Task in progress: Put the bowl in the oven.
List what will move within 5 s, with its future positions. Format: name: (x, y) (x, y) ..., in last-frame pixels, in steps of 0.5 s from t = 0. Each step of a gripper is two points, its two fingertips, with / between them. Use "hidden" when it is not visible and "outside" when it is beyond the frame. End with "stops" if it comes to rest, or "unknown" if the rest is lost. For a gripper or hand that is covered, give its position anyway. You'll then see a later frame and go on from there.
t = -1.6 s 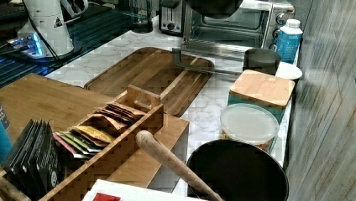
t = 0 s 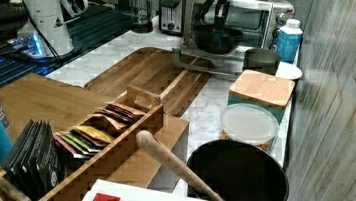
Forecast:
black bowl: (217, 39) (221, 30) (226, 22) (233, 17) (231, 22) (228, 29) stops
robot gripper: (216, 45)/(218, 38) (221, 36)/(222, 29) (225, 30)/(227, 23) (230, 27)/(232, 20) (232, 31)/(233, 24) (233, 35)/(232, 28) (233, 32)/(233, 26) (234, 30)/(233, 24) stops

